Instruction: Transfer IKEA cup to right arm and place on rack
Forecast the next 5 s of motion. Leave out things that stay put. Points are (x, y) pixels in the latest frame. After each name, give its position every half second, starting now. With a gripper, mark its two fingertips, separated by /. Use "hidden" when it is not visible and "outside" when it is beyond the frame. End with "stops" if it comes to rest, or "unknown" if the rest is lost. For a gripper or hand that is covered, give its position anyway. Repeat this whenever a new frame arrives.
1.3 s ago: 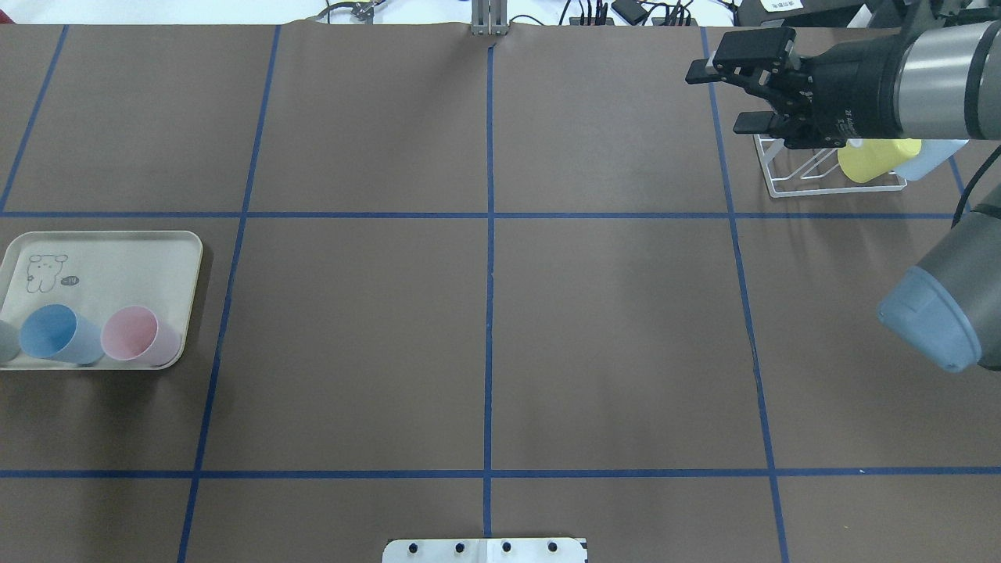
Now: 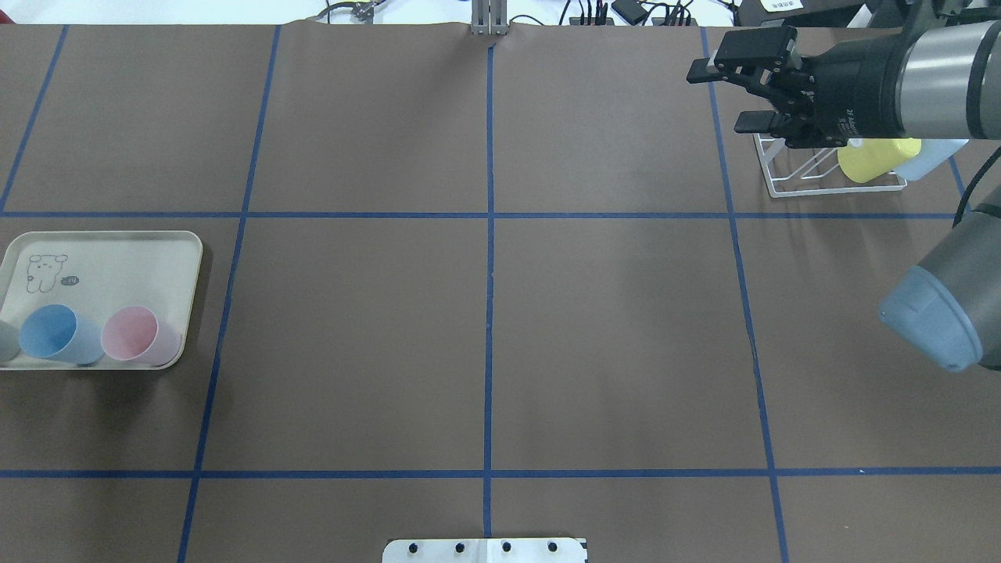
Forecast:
grey cup: (2, 341) (1, 340) (1, 340) (0, 339) hidden (5, 128) (86, 90) (216, 41) (333, 42) (432, 40) (454, 30)
robot's left gripper: outside outside outside outside outside outside (38, 68)/(40, 68) (200, 66)/(201, 65) (353, 80)/(353, 78) (439, 86)/(438, 84) (444, 70)/(443, 68)
robot's right gripper: (693, 76)/(736, 122) (694, 77)/(737, 122) (694, 76)/(736, 122) (692, 74)/(735, 121) (692, 74)/(735, 120) (692, 72)/(734, 119) (692, 67)/(732, 117) (692, 58)/(727, 114) (684, 39)/(715, 103) outside/(636, 67) (531, 29)/(554, 105)

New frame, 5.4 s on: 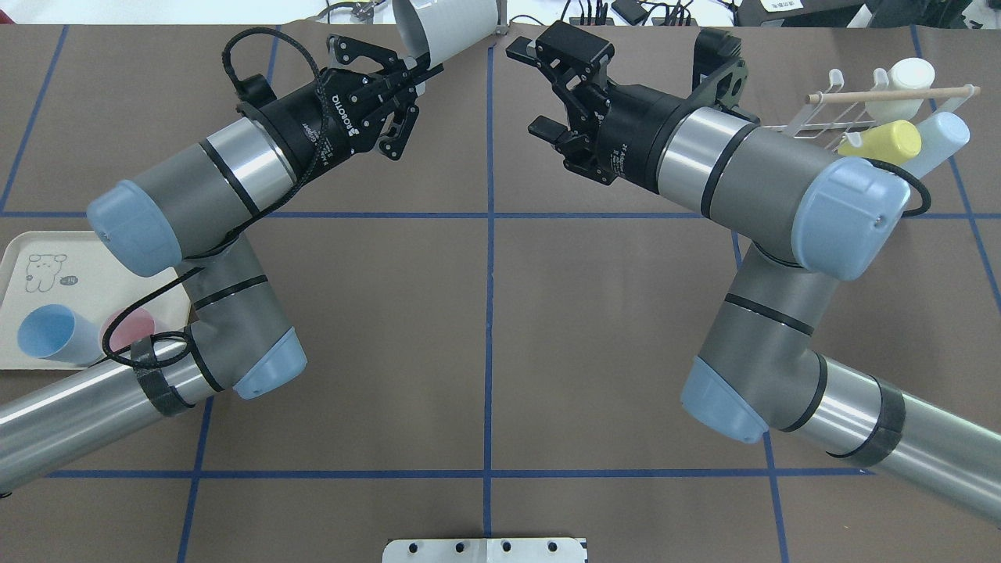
grey cup: (447, 22) (464, 34) (480, 45) (494, 59) (500, 66) (505, 73) (510, 83) (515, 91) (516, 94) (516, 93) (531, 73)
robot's left gripper: (439, 60)/(438, 58) (460, 79)/(460, 76) (474, 83)/(474, 81) (486, 99)/(486, 96) (495, 106)/(494, 104) (495, 111)/(494, 109) (503, 125)/(502, 122) (508, 132)/(508, 129) (510, 133)/(510, 131) (513, 143)/(506, 117) (509, 173)/(484, 92)
robot's right gripper: (514, 50)/(533, 121) (508, 45)/(527, 116) (507, 42)/(527, 113) (508, 40)/(527, 111) (510, 38)/(528, 110) (511, 35)/(530, 107) (512, 35)/(530, 107) (513, 36)/(531, 107) (512, 38)/(529, 107) (512, 46)/(523, 97) (529, 22)/(538, 75)

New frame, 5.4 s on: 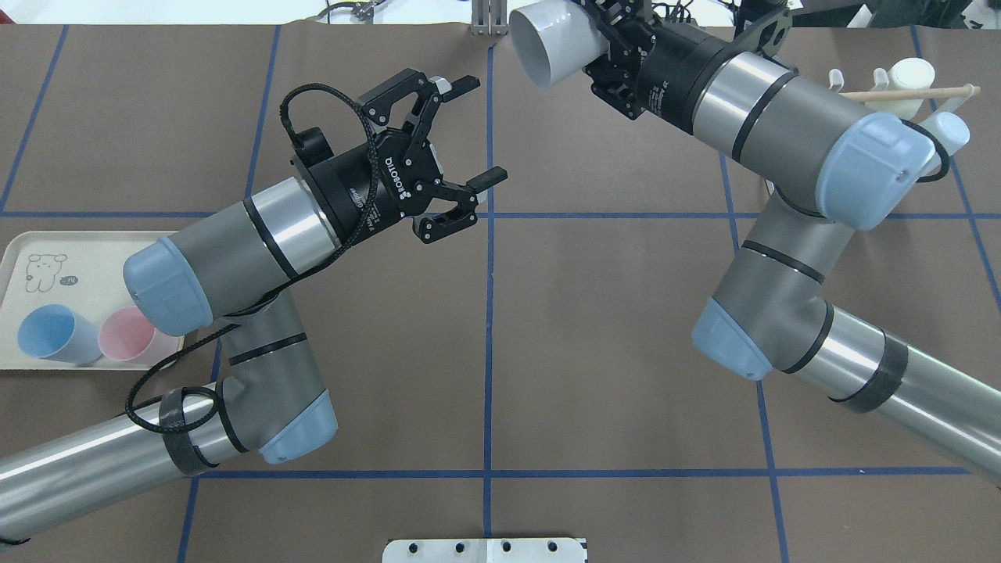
grey cup: (557, 39) (603, 20) (700, 10) (839, 25) (873, 36) (881, 44) (881, 52) (880, 59) (877, 65) (874, 72) (873, 73)
robot's left gripper: (503, 166)/(477, 83) (486, 156)/(466, 77) (472, 159)/(462, 87) (463, 159)/(465, 95) (438, 166)/(449, 109) (427, 172)/(438, 117) (427, 172)/(438, 118) (422, 175)/(433, 121) stops
robot's right gripper: outside/(566, 41) outside/(645, 6) outside outside outside (881, 6)/(927, 10) (881, 15)/(928, 18) (869, 24)/(916, 25) (860, 33)/(907, 34) stops

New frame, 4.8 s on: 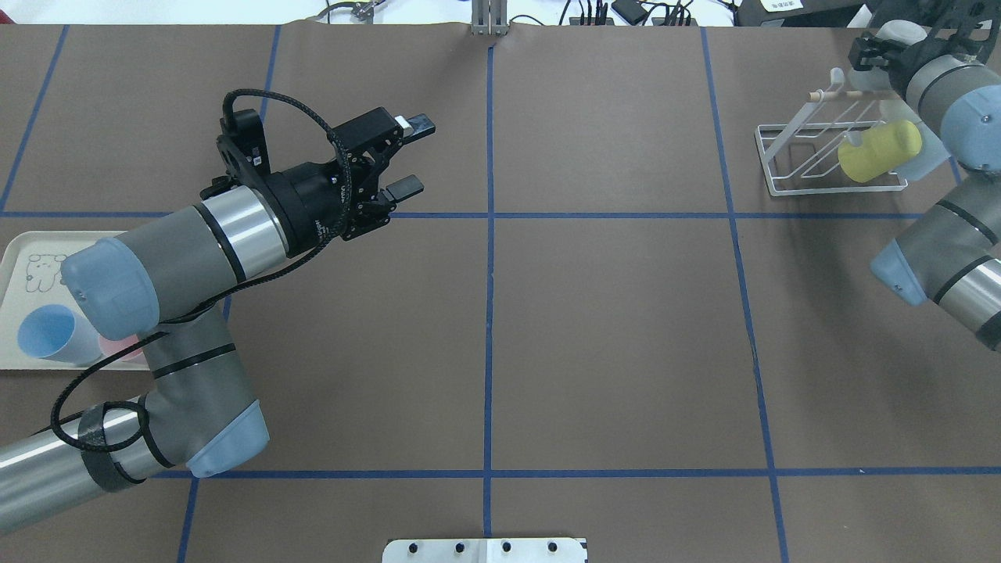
grey cup: (874, 72) (870, 75) (863, 78) (862, 87) stops
robot's left gripper: (420, 178)/(431, 125) (421, 179)/(431, 125) (421, 180)/(431, 126) (422, 180)/(433, 126) (423, 181)/(433, 128) (424, 182)/(434, 129) (425, 181)/(435, 126) (415, 163)/(425, 105) (311, 135)/(325, 81) (145, 128)/(167, 93) outside/(27, 139)
robot's right gripper: (865, 39)/(911, 40) (862, 40)/(908, 41) (855, 47)/(900, 47) (859, 50)/(905, 51) (875, 49)/(921, 49) (877, 42)/(935, 43) (882, 32)/(948, 32) outside outside (874, 7)/(934, 18) (829, 7)/(879, 36)

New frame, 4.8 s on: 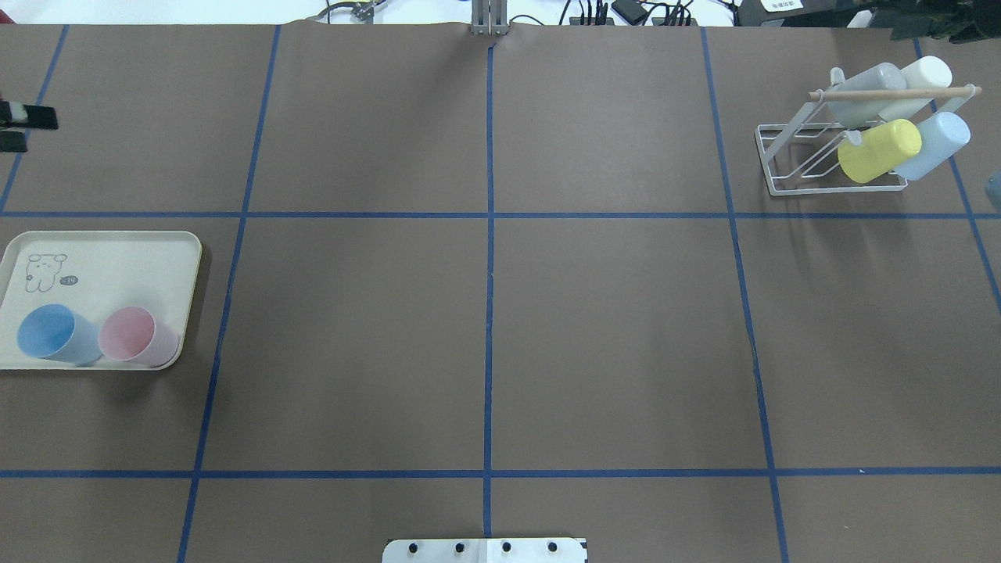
robot's left gripper: (39, 141)/(66, 120) outside outside/(2, 297) outside/(2, 345) outside/(13, 344) outside/(31, 331) outside/(39, 317) outside/(37, 316) outside/(46, 325) (12, 327)/(50, 333) (25, 330)/(44, 333)
robot's right gripper: (841, 7)/(894, 30) (817, 14)/(864, 47) (808, 15)/(847, 58) (797, 17)/(833, 63) (786, 21)/(823, 67) stops

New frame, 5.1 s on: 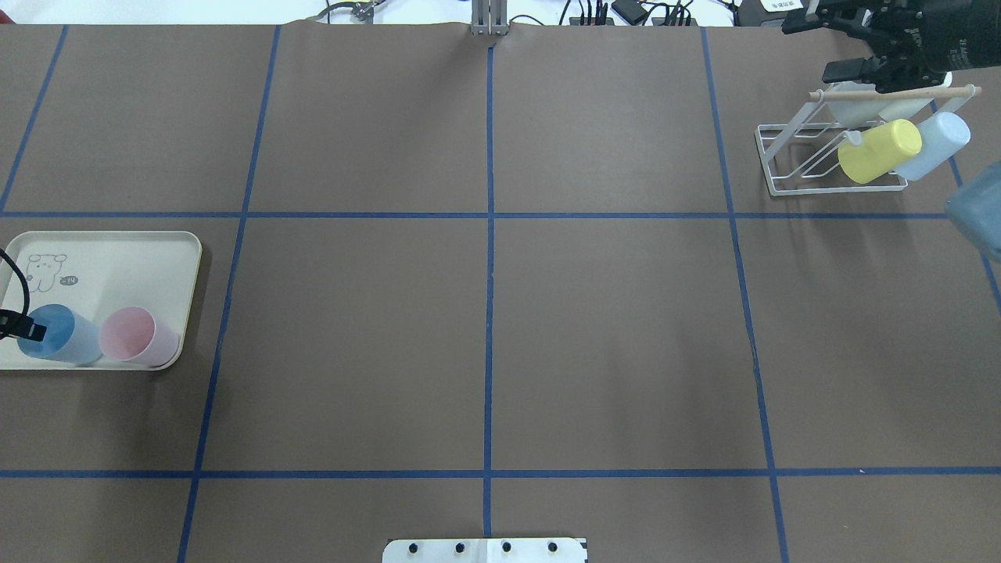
blue cup: (59, 335) (37, 283) (14, 231) (55, 127) (163, 56) (273, 33) (311, 19) (364, 25) (400, 31) (423, 53) (445, 71)
robot's left gripper: (29, 331)/(41, 333) (20, 323)/(21, 323) outside outside (163, 71)/(164, 70) (277, 64)/(278, 63) (295, 51)/(294, 49) (348, 64)/(348, 62) (390, 73)/(389, 71) (415, 96)/(414, 94) (435, 112)/(434, 111)
robot's right gripper: (785, 27)/(822, 72) (785, 25)/(822, 71) (787, 25)/(823, 71) (787, 24)/(823, 70) (777, 17)/(812, 68) (670, 13)/(705, 77) (522, 51)/(552, 120) (477, 91)/(501, 156) (483, 84)/(500, 149) (490, 73)/(503, 139) (492, 66)/(504, 132)

